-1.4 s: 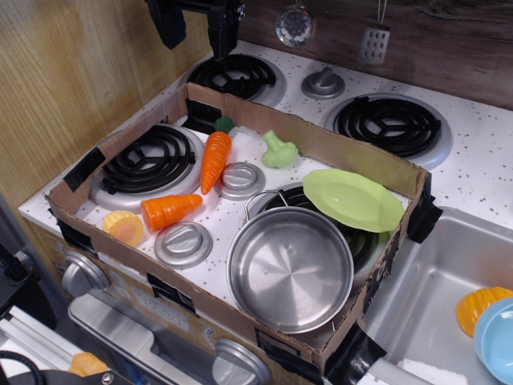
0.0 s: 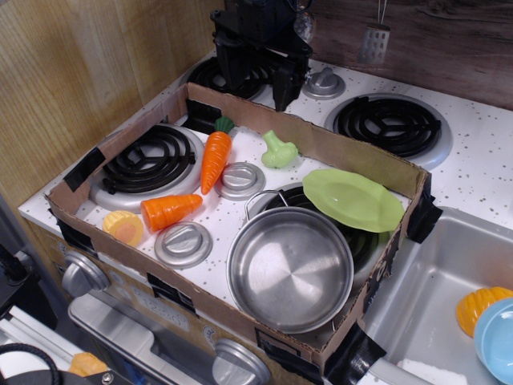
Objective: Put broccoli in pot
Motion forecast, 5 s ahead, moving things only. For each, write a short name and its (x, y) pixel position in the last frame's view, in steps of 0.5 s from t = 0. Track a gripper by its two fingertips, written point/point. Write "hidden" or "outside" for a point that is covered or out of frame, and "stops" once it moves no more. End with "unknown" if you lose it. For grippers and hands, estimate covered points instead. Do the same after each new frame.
green toy broccoli: (279, 151) (279, 151) (279, 151) (285, 153) (285, 159) (283, 162) (277, 151) (272, 140) (289, 191) (300, 262) (275, 289)
black robot gripper: (235, 90)/(281, 111) (241, 123)/(286, 139) (252, 132)/(296, 146) (263, 144)/(307, 155) (265, 154)/(305, 166) (262, 159)/(301, 174) (249, 149)/(299, 166) (237, 138)/(297, 158) (245, 179)/(316, 194) (254, 225)/(331, 230) (258, 233)/(335, 236)

